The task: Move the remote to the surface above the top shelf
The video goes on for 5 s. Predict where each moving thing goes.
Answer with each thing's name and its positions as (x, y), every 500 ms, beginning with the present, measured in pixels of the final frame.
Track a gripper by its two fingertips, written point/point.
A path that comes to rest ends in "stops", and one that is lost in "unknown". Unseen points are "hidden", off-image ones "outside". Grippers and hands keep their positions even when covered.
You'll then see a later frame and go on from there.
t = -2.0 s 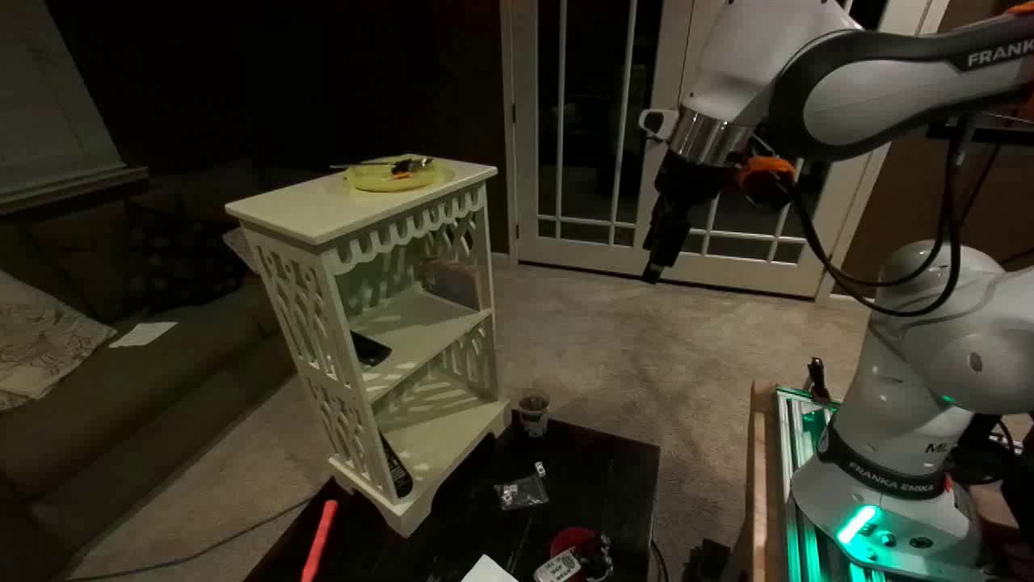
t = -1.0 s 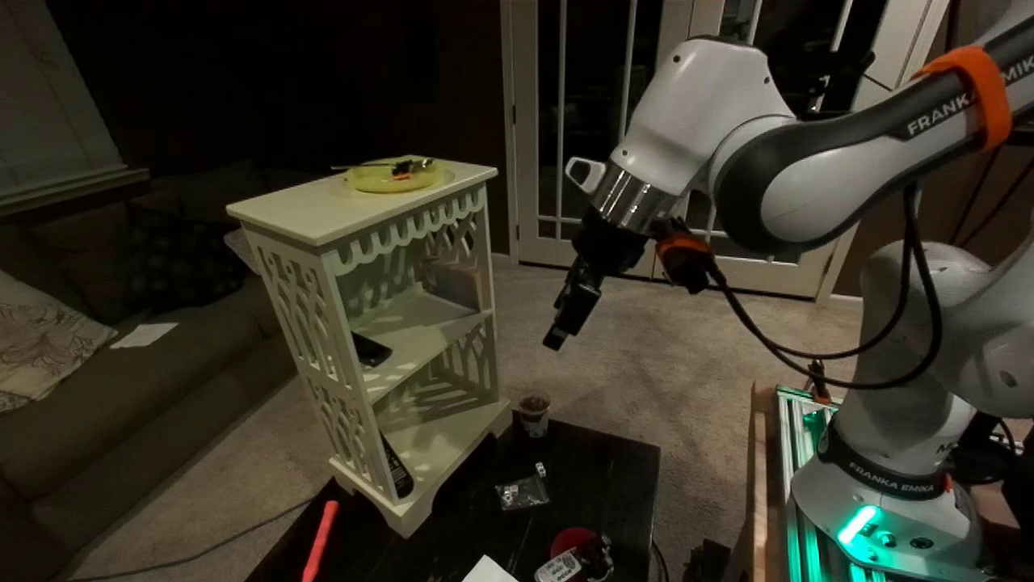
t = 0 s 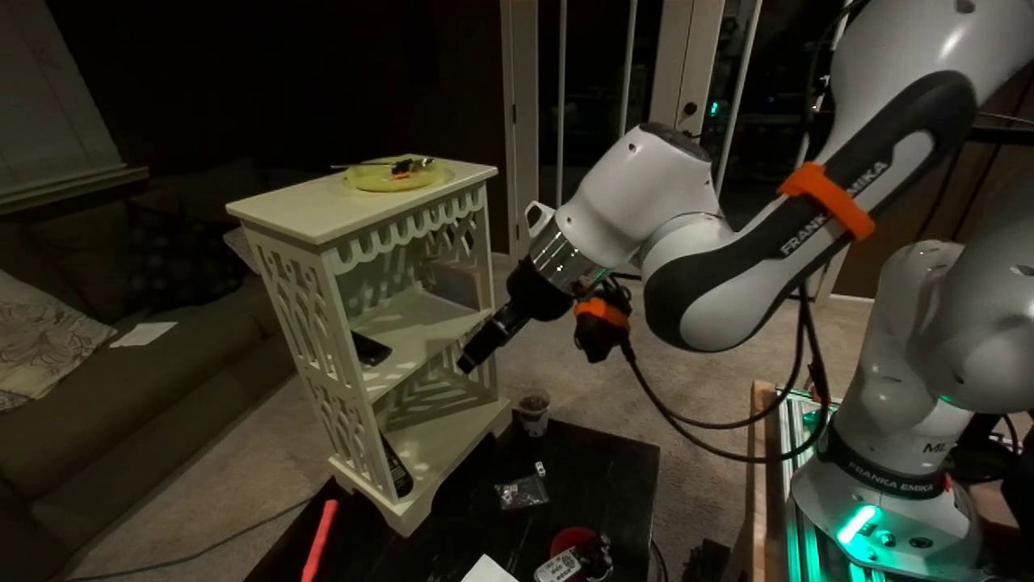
gripper: (494, 338)/(463, 366) (489, 274)/(460, 294) (491, 275)/(461, 294) (486, 314)/(453, 334) (467, 333)/(435, 360) (460, 366)/(426, 397) (460, 366)/(426, 396) (425, 360)/(391, 392) (417, 367)/(393, 403) (446, 335)/(418, 362) (428, 340)/(392, 359)

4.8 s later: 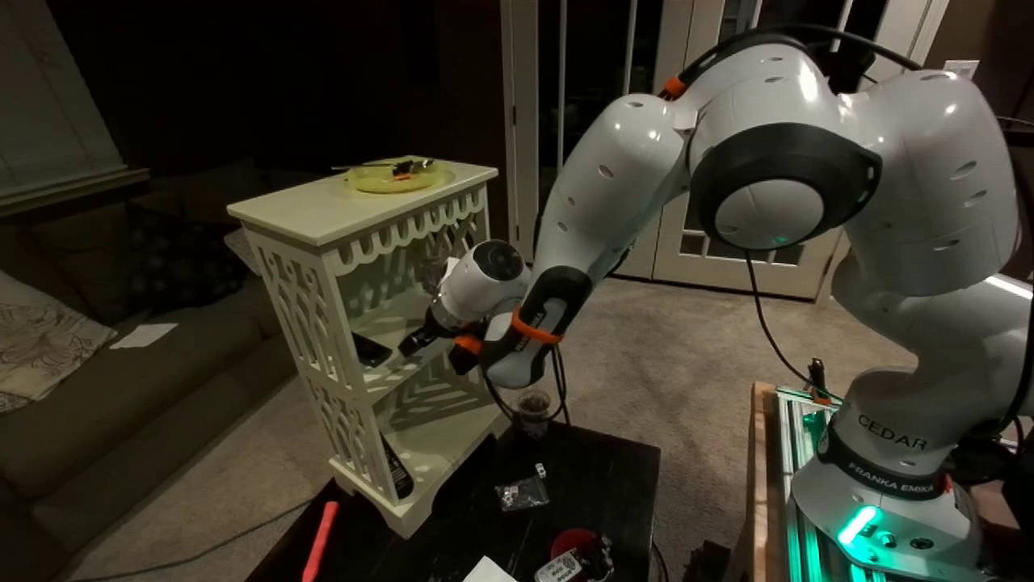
gripper: (441, 330)/(408, 351) (425, 341)/(389, 361) (409, 364)/(374, 389) (417, 356)/(383, 382) (416, 336)/(381, 356) (428, 336)/(396, 351) (415, 325)/(382, 343) (413, 335)/(379, 357) (419, 348)/(388, 370) (411, 346)/(380, 369) (403, 352)/(373, 372)

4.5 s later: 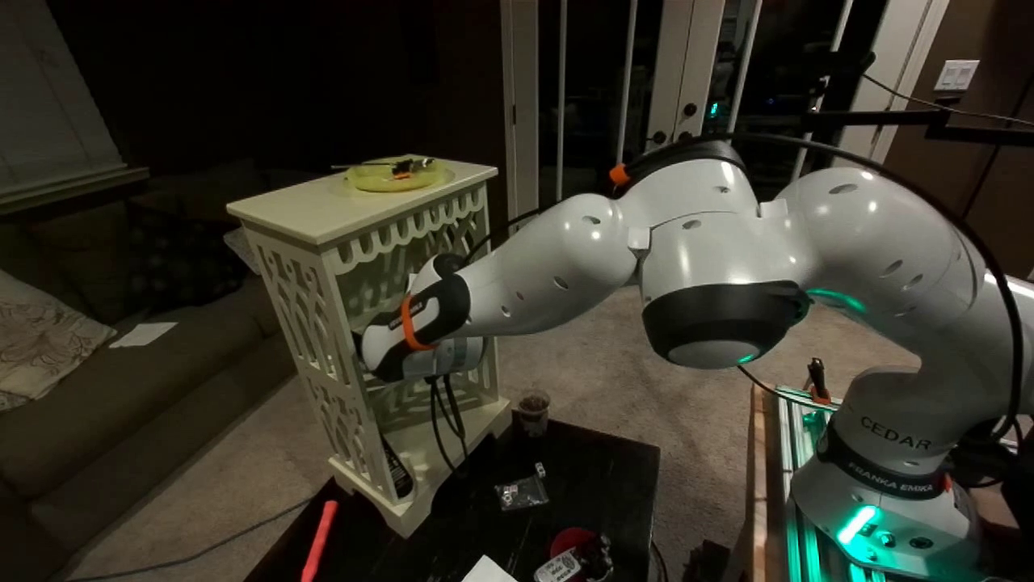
gripper: (410, 346)/(380, 369) (402, 353)/(372, 373) (394, 361)/(381, 369) (408, 360)/(408, 360) (430, 362)/(429, 362) (434, 357)/(433, 357) (423, 335)/(412, 339) (425, 332)/(404, 347) (426, 328)/(399, 347) (424, 336)/(398, 357) (415, 336)/(391, 354)

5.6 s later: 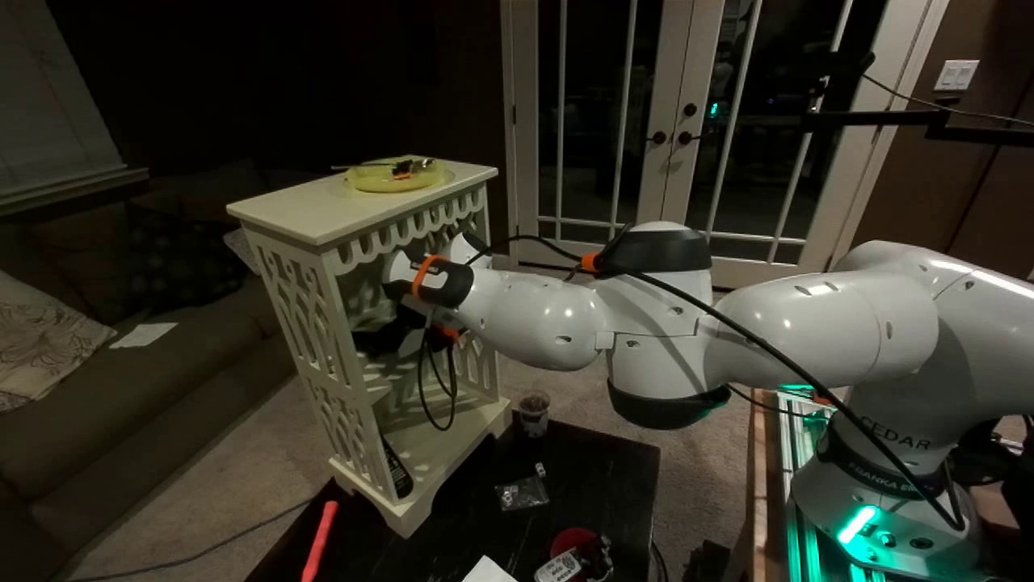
black remote control: (367, 341) (367, 336) (389, 335) (430, 338) (465, 347) (483, 348) (437, 317) (390, 286) (350, 248) (330, 192) (313, 156)
gripper: (396, 339)/(372, 355) (385, 344)/(369, 354) (407, 340)/(392, 349) (447, 342)/(436, 348) (486, 338)/(481, 341) (503, 356)/(504, 363) (477, 350)/(475, 363) (417, 307)/(408, 318) (368, 267)/(362, 266) (347, 193)/(335, 180) (338, 174)/(316, 166)

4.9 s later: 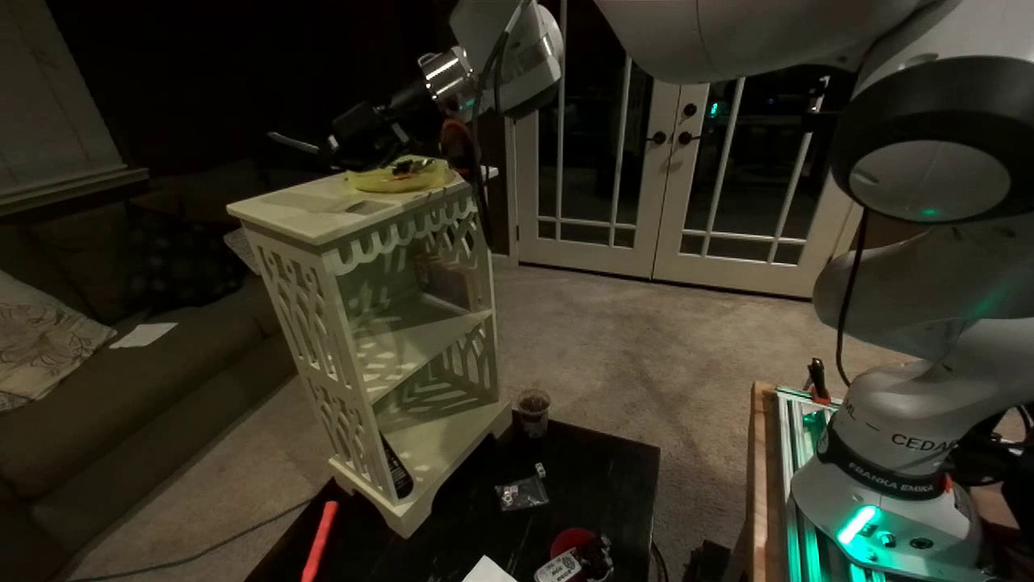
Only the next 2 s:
black remote control: (315, 150) (306, 172) (301, 188) (304, 197) (306, 206)
gripper: (342, 172)/(322, 162) (327, 199)/(303, 195) (336, 200)/(311, 196) (345, 209)/(316, 206) (339, 212)/(299, 208)

